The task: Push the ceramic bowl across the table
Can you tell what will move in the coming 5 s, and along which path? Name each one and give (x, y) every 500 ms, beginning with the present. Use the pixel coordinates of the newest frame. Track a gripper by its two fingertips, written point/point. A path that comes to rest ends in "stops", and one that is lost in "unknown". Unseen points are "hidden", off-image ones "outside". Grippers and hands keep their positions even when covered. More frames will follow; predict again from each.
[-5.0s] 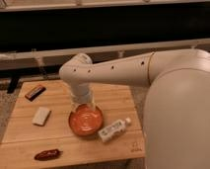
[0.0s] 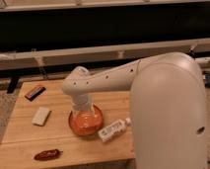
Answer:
robot's right gripper: (75, 115)/(94, 112) (74, 115)/(93, 112) (74, 114)/(93, 111) (74, 113)/(92, 110) (74, 113)/(92, 109) (74, 112)/(92, 108) (74, 111)/(91, 108) (74, 110)/(91, 107) (78, 108)/(85, 107) (79, 107)/(81, 107) (80, 108)/(81, 108)

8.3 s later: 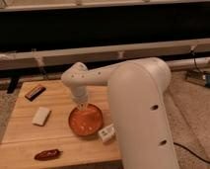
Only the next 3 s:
orange ceramic bowl: (86, 120) (87, 117) (89, 115) (90, 113) (93, 110) (94, 108) (94, 108)
robot's right gripper: (80, 108)/(85, 107) (76, 110)/(92, 106) (76, 109)/(96, 104) (79, 107)/(98, 102) (83, 103)/(102, 98) (86, 98)/(105, 94) (89, 95)/(108, 91)

